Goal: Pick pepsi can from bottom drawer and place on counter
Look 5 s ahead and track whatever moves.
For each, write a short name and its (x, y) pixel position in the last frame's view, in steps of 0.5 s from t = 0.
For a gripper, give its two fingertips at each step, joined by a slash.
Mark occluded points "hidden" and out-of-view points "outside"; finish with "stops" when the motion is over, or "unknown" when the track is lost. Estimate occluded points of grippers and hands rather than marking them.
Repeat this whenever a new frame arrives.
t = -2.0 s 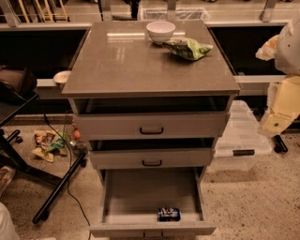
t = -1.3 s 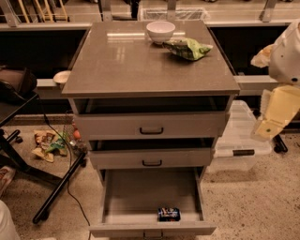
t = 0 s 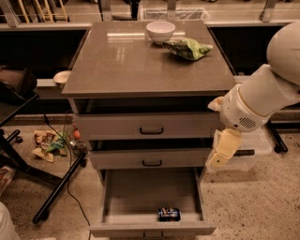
robot gripper: (210, 169)/(209, 106) (197, 179)/(198, 121) (182, 193)/(185, 140) (174, 200)/(178, 152) (172, 201)/(175, 154) (171, 203)/(173, 160) (172, 208)/(172, 169) (171, 209)/(171, 171) (171, 214)/(172, 178) (171, 215)/(173, 180) (170, 216)/(172, 181)

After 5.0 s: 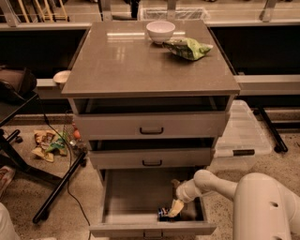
blue pepsi can: (169, 214) (169, 214) (169, 214) (169, 214) (168, 213) (169, 207) (170, 207) (177, 202) (178, 202) (180, 202) (188, 196)
robot gripper: (170, 216)/(172, 181) (169, 218)/(170, 184) (167, 220)/(168, 187) (166, 219)/(167, 192) (165, 217)/(165, 198) (165, 212)/(166, 198) (165, 212)/(166, 198) (172, 207)/(173, 193) (173, 208)/(174, 193) (175, 208)/(175, 194) (184, 203)/(183, 188)

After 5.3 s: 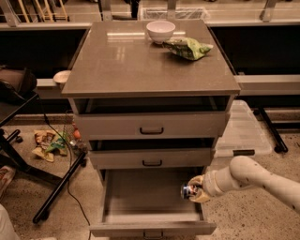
blue pepsi can: (194, 192) (196, 190) (202, 183) (209, 175) (215, 168) (224, 156) (231, 145) (235, 131) (242, 112) (245, 99) (233, 79)
robot gripper: (190, 199)/(188, 184) (193, 197)/(191, 182) (199, 190)/(197, 173) (204, 183)/(203, 166) (210, 176)/(209, 158) (219, 165)/(218, 146) (227, 154)/(225, 134) (231, 141)/(229, 120) (236, 123)/(234, 99) (237, 111)/(235, 86) (226, 90)/(225, 66)

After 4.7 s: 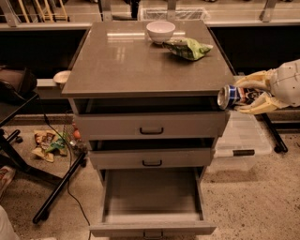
blue pepsi can: (243, 97) (228, 69) (220, 44) (214, 45) (200, 49) (191, 54) (181, 59) (179, 61) (177, 64) stops
robot gripper: (236, 109)/(234, 84) (221, 81)/(221, 57) (211, 54)/(213, 30) (205, 53)/(208, 30) (192, 54)/(197, 33) (183, 58)/(188, 40) (173, 61)/(179, 46) (170, 65)/(175, 50) (167, 68)/(172, 53) (173, 75)/(183, 41) (186, 72)/(202, 30)

